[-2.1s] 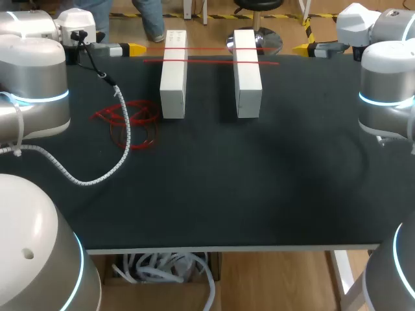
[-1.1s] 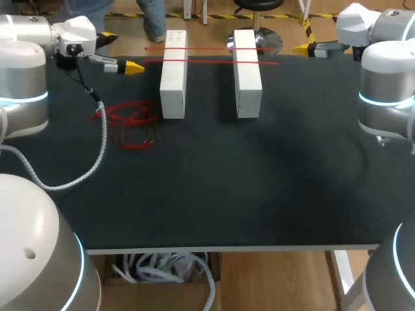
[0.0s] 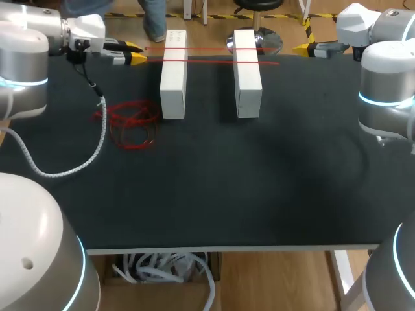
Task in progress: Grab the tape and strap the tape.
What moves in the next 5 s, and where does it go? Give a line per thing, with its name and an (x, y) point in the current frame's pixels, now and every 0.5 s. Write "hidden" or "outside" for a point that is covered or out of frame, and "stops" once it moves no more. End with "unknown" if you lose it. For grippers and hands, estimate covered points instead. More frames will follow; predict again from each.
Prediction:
red zip tie: (211, 62) (211, 62) (211, 62) (211, 62) (211, 62) (211, 59) (211, 56) (211, 58) (211, 58) (212, 49) (214, 38)
robot's left gripper: (139, 53) (142, 53) (144, 52) (144, 53) (143, 55) (143, 57) (143, 60) (146, 61) (144, 50) (141, 34) (142, 25)

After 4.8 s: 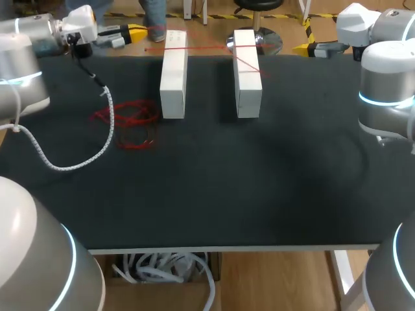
red zip tie: (213, 41) (214, 33) (215, 25) stops
robot's left gripper: (142, 31) (142, 22) stops
robot's right gripper: (314, 34) (314, 34) (314, 34) (314, 34) (325, 26) (319, 25) (321, 25) (323, 20) (325, 16) (325, 17) (317, 13)

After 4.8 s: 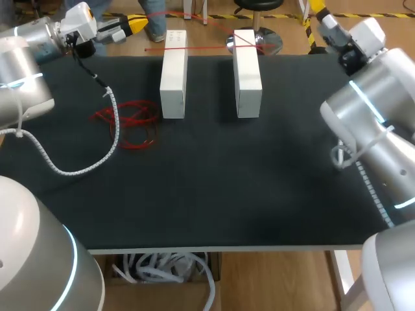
robot's right gripper: (316, 15) (312, 17) (296, 18) (287, 29) (274, 36) (261, 38) (260, 34) (259, 29) stops

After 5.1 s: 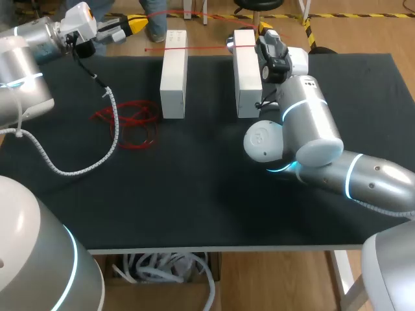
red zip tie: (217, 16) (217, 14) (217, 12) (217, 9) (217, 5) (217, 2) (214, 8) (207, 19) (207, 19) (207, 20) (211, 25)
robot's left gripper: (142, 20) (142, 20) (142, 20) (142, 20) (143, 15) outside outside outside outside outside outside
robot's right gripper: (262, 28) (263, 23) (264, 18) (262, 17) (262, 20) stops

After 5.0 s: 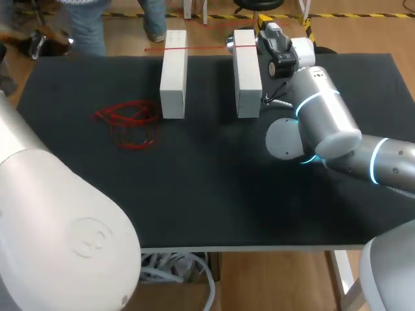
robot's right gripper: (261, 21) (261, 21) (261, 21) (261, 21) (261, 21) (261, 21) (261, 21) (261, 21) (265, 2) outside outside

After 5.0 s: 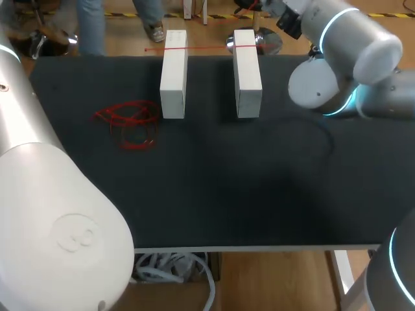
red zip tie: (215, 23) (215, 23) (215, 22) (216, 21) (216, 19) (217, 18) (213, 18) (209, 19) stops

